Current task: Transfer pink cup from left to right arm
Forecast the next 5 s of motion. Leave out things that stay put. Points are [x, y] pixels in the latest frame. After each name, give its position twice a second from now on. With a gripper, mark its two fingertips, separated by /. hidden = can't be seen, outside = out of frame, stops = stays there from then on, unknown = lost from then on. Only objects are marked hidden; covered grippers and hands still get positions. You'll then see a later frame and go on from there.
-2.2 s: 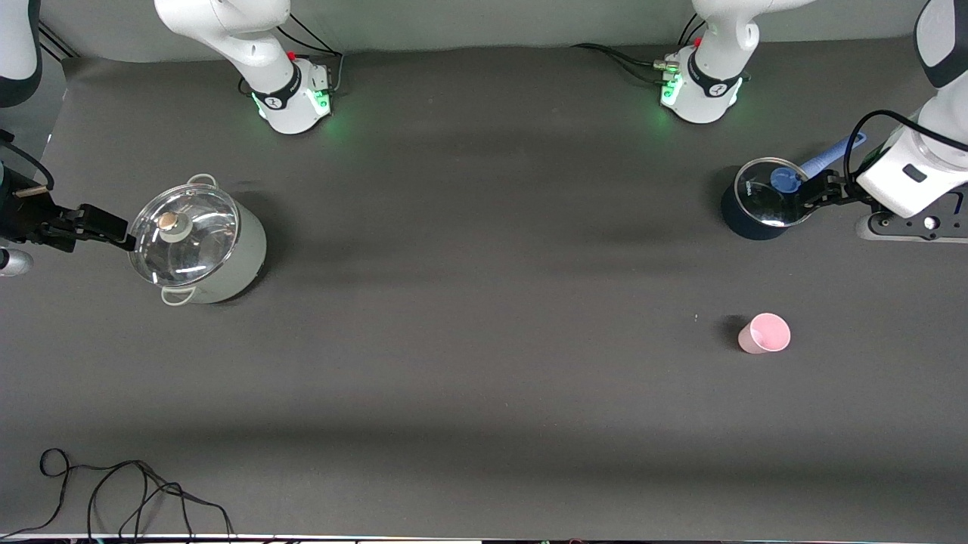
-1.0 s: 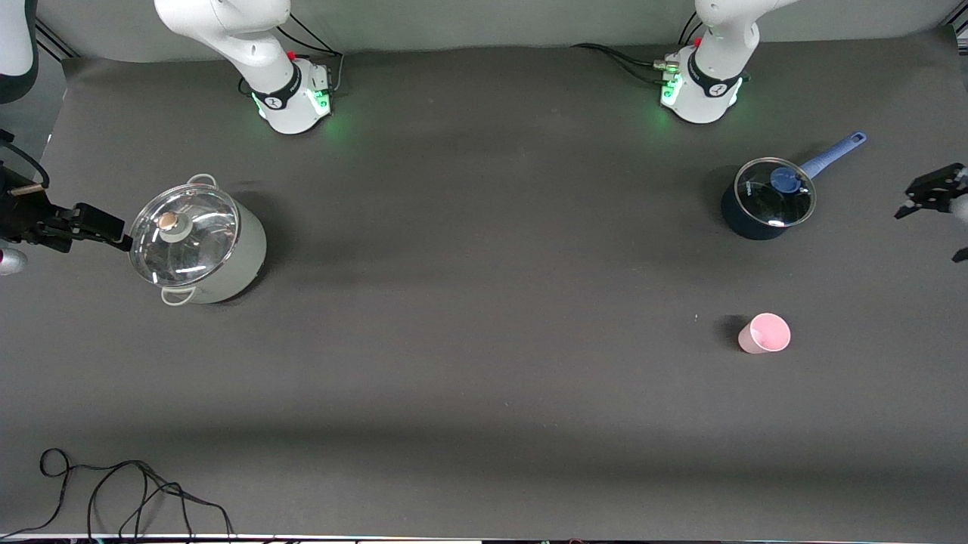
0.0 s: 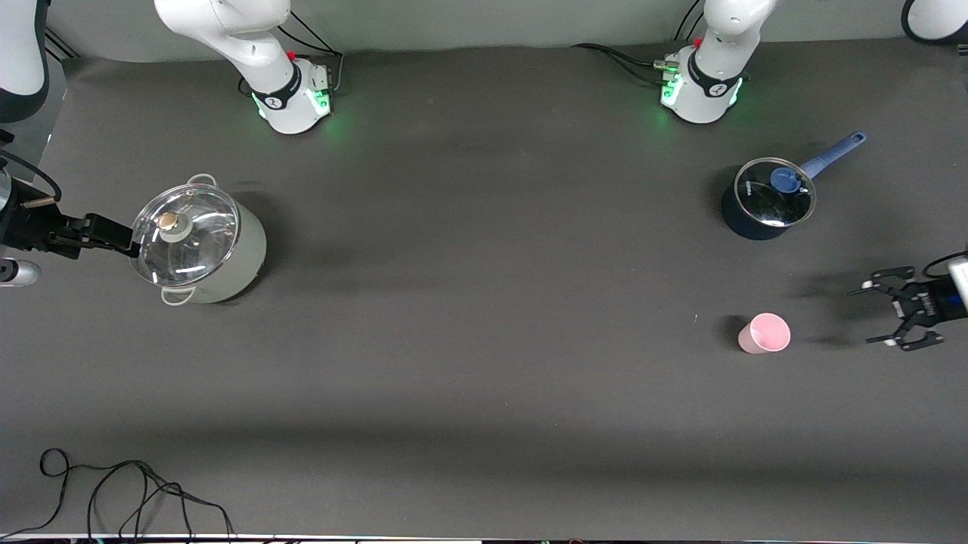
pink cup: [764, 334] [764, 334] [764, 334] [760, 334] [724, 333] [657, 341] [547, 359] [436, 343] [359, 293] [335, 269] [331, 264]
robot's left gripper: [850, 296]/[867, 339] [814, 305]/[829, 346] [772, 312]/[785, 352] [741, 320]/[753, 358] [725, 328]/[733, 357] [626, 327]/[628, 357] [526, 357]/[531, 392] [417, 339]/[430, 377] [327, 279]/[343, 317] [311, 263]/[328, 301] [311, 263]/[328, 301]
robot's right gripper: [81, 253]/[136, 252] [79, 254]/[134, 253] [78, 254]/[133, 253] [78, 254]/[133, 253] [78, 253]/[132, 254] [76, 241]/[120, 265] [78, 234]/[109, 270] [80, 234]/[112, 270] [108, 228]/[143, 261] [162, 199]/[194, 234] [274, 186]/[314, 218]

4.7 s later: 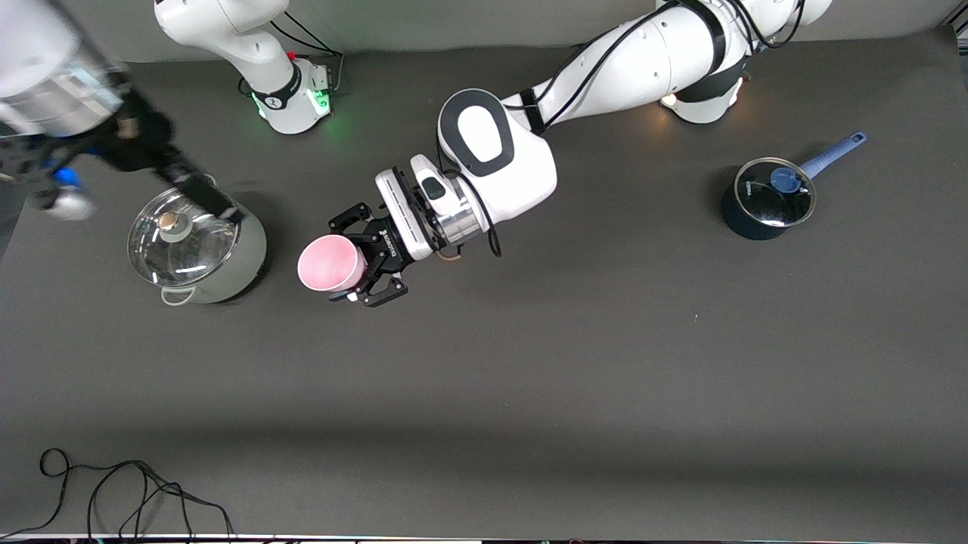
pink cup: [331, 264] [331, 264] [331, 264] [333, 267] [336, 272] [339, 276] [336, 292] [197, 326] [92, 323] [130, 325] [180, 356]
robot's left gripper: [310, 262]/[327, 300] [311, 263]/[328, 301] [311, 263]/[328, 301] [312, 265]/[329, 303] [314, 266]/[330, 304] [322, 272]/[343, 318] [337, 281]/[355, 337] [474, 314]/[478, 375] [617, 276]/[602, 329] [734, 209]/[721, 266] [783, 173]/[817, 220]
robot's right gripper: [203, 187]/[239, 220] [285, 194]/[325, 227] [283, 210]/[322, 246] [290, 222]/[327, 255] [307, 240]/[320, 252] [320, 258]/[322, 259] [317, 273]/[318, 274] [172, 318]/[173, 319] [38, 318]/[40, 317] [102, 331]/[104, 331] [161, 362]/[163, 362]

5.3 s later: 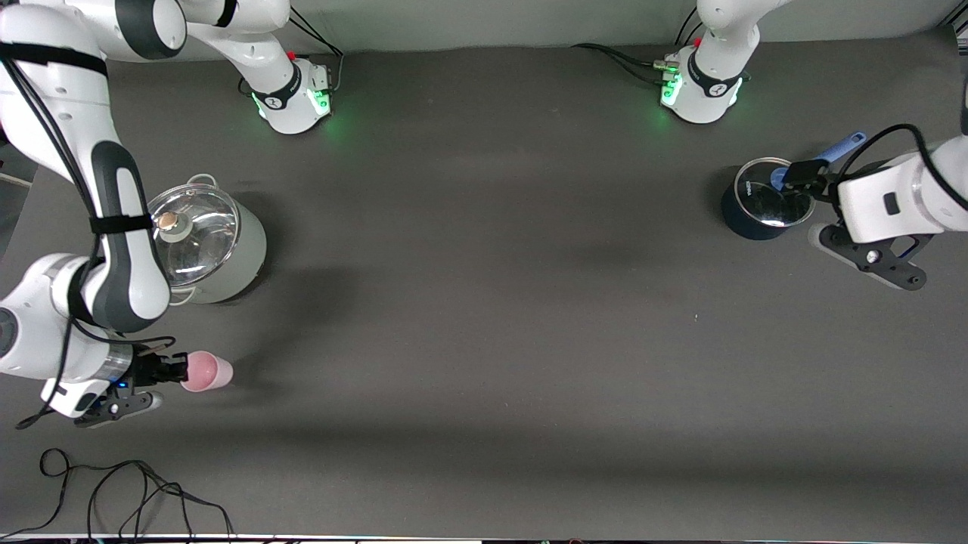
robot's left gripper: [788, 188]/[842, 217] [787, 196]/[849, 209] [783, 193]/[845, 206] [835, 170]/[893, 186] [862, 197]/[927, 217] [866, 206]/[935, 221] [825, 219]/[894, 219] [750, 216]/[812, 213] [749, 214]/[810, 216] [764, 218]/[827, 226] [777, 222]/[840, 229]
robot's right gripper: [182, 377]/[184, 377] [193, 389]/[195, 388] [174, 392]/[194, 386] [147, 386]/[189, 373] [93, 337]/[143, 330] [56, 288]/[108, 291] [55, 253]/[106, 257] [65, 243]/[119, 248] [68, 238]/[127, 230] [60, 237]/[119, 229] [60, 237]/[119, 229]

